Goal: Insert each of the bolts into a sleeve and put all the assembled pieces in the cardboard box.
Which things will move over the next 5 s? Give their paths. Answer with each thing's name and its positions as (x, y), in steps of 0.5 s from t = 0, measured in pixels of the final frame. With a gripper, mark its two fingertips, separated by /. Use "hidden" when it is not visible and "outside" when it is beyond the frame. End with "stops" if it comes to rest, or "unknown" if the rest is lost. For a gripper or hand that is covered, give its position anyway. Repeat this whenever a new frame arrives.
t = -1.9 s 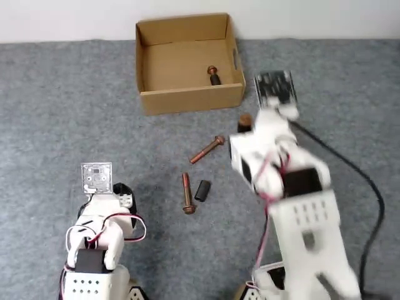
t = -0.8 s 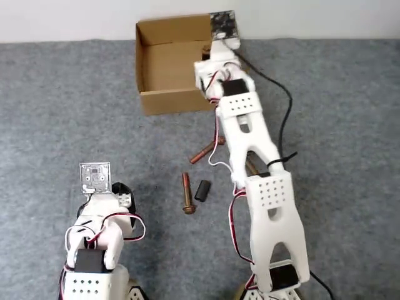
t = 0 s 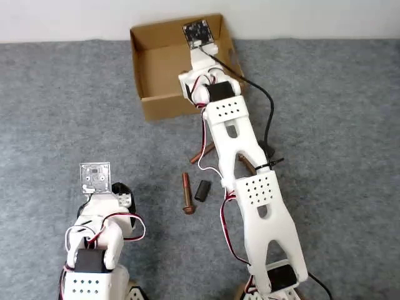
black sleeve: hidden hidden hidden (247, 146) (247, 146) (245, 144) (243, 143) (242, 138) hidden hidden (298, 202)
left gripper: (116, 185)/(121, 184) (116, 185)/(121, 184) (116, 185)/(121, 184) (116, 185)/(121, 184) (116, 185)/(121, 184) (116, 185)/(121, 184) (116, 185)/(121, 184) (116, 185)/(121, 184) (116, 185)/(121, 184) (121, 183)/(126, 183) (127, 170)/(133, 171)
right gripper: (188, 88)/(204, 82) (196, 87)/(214, 81) (216, 93)/(232, 87) (241, 125)/(253, 112) (242, 150)/(253, 137) (240, 149)/(250, 137) (239, 147)/(248, 137) (238, 142)/(246, 133) (258, 140)/(269, 133) (283, 170)/(294, 170) (289, 198)/(302, 201)

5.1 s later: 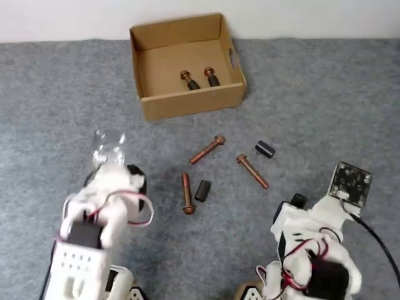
copper bolt: (208, 149) (208, 149) (208, 149) (208, 149) (208, 149) (209, 149) hidden hidden (187, 153) (179, 156) (167, 161)
black sleeve: (298, 202) (299, 201) (300, 200) (300, 199) (300, 199) (300, 199) (299, 199) (291, 198) (284, 196) (261, 197) (228, 198)
left gripper: (128, 167)/(134, 167) (166, 155)/(179, 161) (189, 141)/(207, 149) (200, 137)/(217, 147) (204, 141)/(216, 150) (211, 143)/(217, 149) (213, 144)/(220, 149) (202, 143)/(208, 148) (190, 143)/(197, 147) (175, 147)/(183, 150) (158, 153)/(168, 155)
right gripper: (289, 203)/(303, 207) (291, 202)/(305, 207) (292, 201)/(306, 206) (292, 201)/(306, 206) (292, 201)/(306, 206) (292, 201)/(306, 206) (290, 200)/(305, 206) (283, 200)/(298, 204) (276, 199)/(291, 203) (253, 201)/(268, 200) (220, 205)/(234, 198)

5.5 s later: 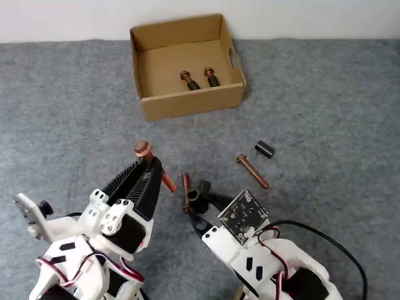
copper bolt: (155, 166) (166, 171) (177, 185) (186, 195) (196, 196) (237, 180) (246, 154) (229, 97) (214, 61) (208, 69) (203, 79)
black sleeve: (196, 200) (192, 200) (190, 200) (193, 200) (198, 200) (237, 183) (245, 157) (229, 100) (214, 64) (208, 72) hidden
left gripper: (143, 159)/(154, 160) (154, 162)/(165, 162) (165, 176)/(178, 178) (170, 188)/(189, 195) (166, 188)/(196, 201) (149, 186)/(160, 190) (134, 192)/(139, 193) (131, 197)/(137, 198) (131, 198)/(137, 199) (128, 197)/(134, 198) (127, 197)/(133, 199)
right gripper: (189, 209)/(202, 196) (185, 207)/(198, 194) (183, 207)/(196, 193) (186, 207)/(199, 192) (190, 206)/(203, 190) (229, 184)/(244, 180) (237, 158)/(253, 156) (222, 102)/(236, 99) (208, 65)/(220, 63) (203, 74)/(214, 71) (200, 82)/(214, 78)

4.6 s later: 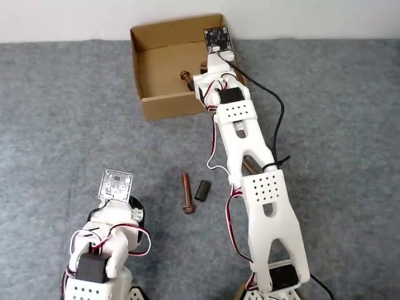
copper bolt: (207, 74) (201, 80) stops
black sleeve: (208, 77) hidden (204, 86) stops
black sleeve: hidden hidden (264, 149) (264, 149) (264, 149) (264, 149) (265, 150) (270, 157) (275, 163) (279, 169) hidden
left gripper: (127, 197)/(133, 198) (127, 197)/(133, 199) (127, 197)/(133, 199) (127, 197)/(133, 199) (127, 197)/(133, 198) (126, 196)/(132, 195) (126, 196)/(132, 195) (126, 196)/(132, 195) (126, 196)/(132, 195) (125, 193)/(131, 193) (123, 182)/(129, 182)
right gripper: (202, 79)/(213, 76) (199, 82)/(215, 78) (206, 71)/(223, 69) (219, 76)/(237, 73) (236, 97)/(252, 91) (251, 141)/(264, 128) (260, 156)/(271, 143) (266, 162)/(276, 151) (271, 168)/(280, 158) (280, 176)/(288, 169) (302, 188)/(315, 193)

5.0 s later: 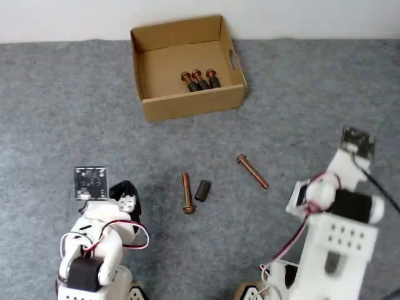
copper bolt: (252, 171) (252, 171) (252, 171) (252, 171) (252, 171) (252, 171) (243, 174) (235, 176) (228, 176) (220, 176) (211, 177)
black sleeve: hidden (311, 206) (311, 206) (311, 206) (311, 206) (311, 206) (311, 206) (310, 205) (306, 203) (303, 202) (278, 196)
left gripper: (123, 182)/(129, 182) (129, 178)/(134, 178) (168, 170)/(179, 171) (208, 162)/(224, 164) (230, 161)/(250, 162) (239, 164)/(261, 164) (236, 166)/(250, 166) (232, 166)/(240, 166) (225, 163)/(233, 164) (218, 161)/(226, 162) (207, 162)/(216, 164)
right gripper: (302, 188)/(315, 193) (303, 206)/(317, 211) (303, 206)/(317, 211) (304, 206)/(317, 211) (304, 206)/(317, 211) (304, 206)/(317, 211) (304, 206)/(317, 211) (302, 205)/(316, 210) (298, 204)/(313, 208) (295, 203)/(309, 207) (270, 199)/(285, 200)

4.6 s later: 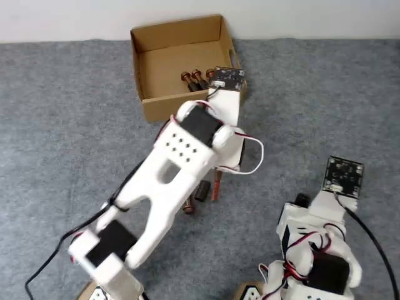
copper bolt: (219, 176) (209, 177) (199, 179) (188, 169) (183, 160) (190, 165) (200, 178) (208, 190) (210, 175) (211, 133) (212, 91)
black sleeve: (302, 201) (272, 195) (241, 189) (222, 192) (213, 195) (211, 191) (210, 193) (210, 195) (211, 179) (212, 136) (212, 94)
left gripper: (216, 160)/(225, 161) (204, 163)/(214, 165) (192, 166)/(203, 169) (178, 158)/(191, 160) (170, 149)/(184, 150) (176, 154)/(190, 155) (188, 168)/(202, 173) (192, 180)/(213, 193) (180, 181)/(207, 196) (163, 187)/(182, 197) (146, 194)/(157, 198)
right gripper: (294, 203)/(309, 206) (264, 198)/(279, 198) (233, 194)/(249, 190) (214, 198)/(229, 191) (206, 201)/(220, 191) (204, 197)/(217, 186) (203, 198)/(217, 186) (204, 199)/(217, 187) (205, 182)/(218, 171) (205, 139)/(219, 131) (206, 96)/(219, 91)

